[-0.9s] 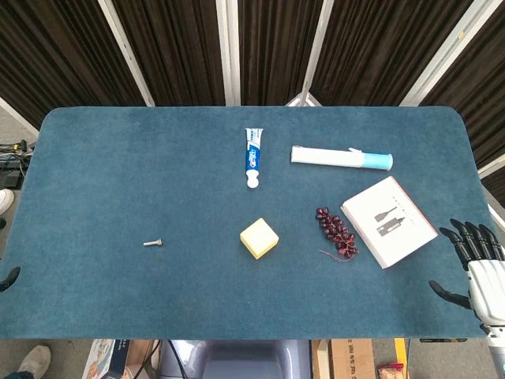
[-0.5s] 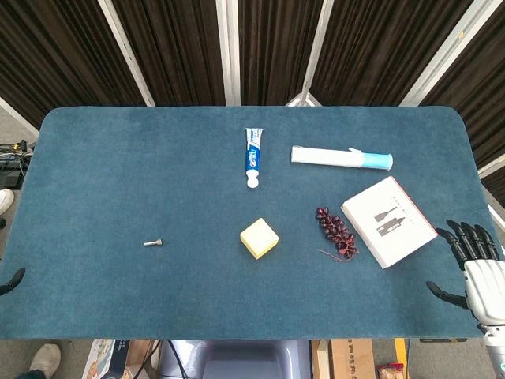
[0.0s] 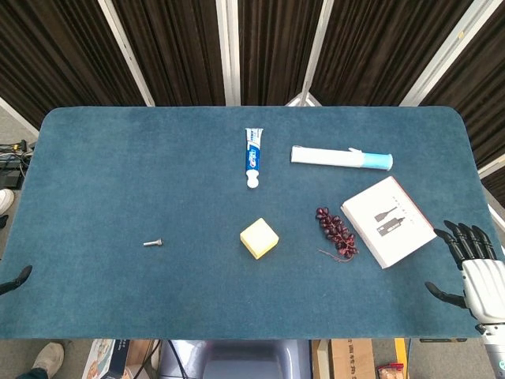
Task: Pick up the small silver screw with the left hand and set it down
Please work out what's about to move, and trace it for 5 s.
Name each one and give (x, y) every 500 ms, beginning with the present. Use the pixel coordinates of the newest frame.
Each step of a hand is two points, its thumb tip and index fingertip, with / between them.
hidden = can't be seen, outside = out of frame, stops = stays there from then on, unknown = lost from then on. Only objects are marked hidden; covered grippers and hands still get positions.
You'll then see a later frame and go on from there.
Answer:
left robot hand: (31, 266)/(8, 216) (65, 249)/(58, 205) (105, 247)/(106, 215) (132, 250)/(135, 225) (143, 253)/(145, 233) (149, 254)/(151, 239) (149, 252)/(149, 241) (148, 250)/(147, 242) (148, 248)/(147, 243) (146, 247)/(146, 242) (142, 240)/(141, 235)

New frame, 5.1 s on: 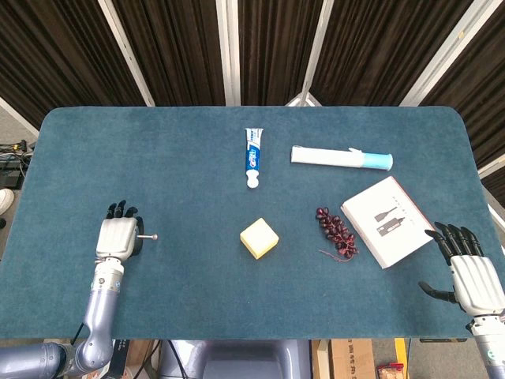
small silver screw: (148, 237) (125, 231) hidden hidden hidden hidden hidden hidden hidden (125, 223) (125, 223)
left robot hand: (141, 239)/(140, 234) (121, 232)/(121, 225) (99, 230)/(97, 221) (99, 231)/(97, 222) (106, 228)/(105, 220) (121, 222)/(120, 214) (127, 222)/(127, 214) (129, 223)/(129, 216) (133, 221)/(141, 202) (111, 193)/(112, 156) (73, 220)/(72, 173)

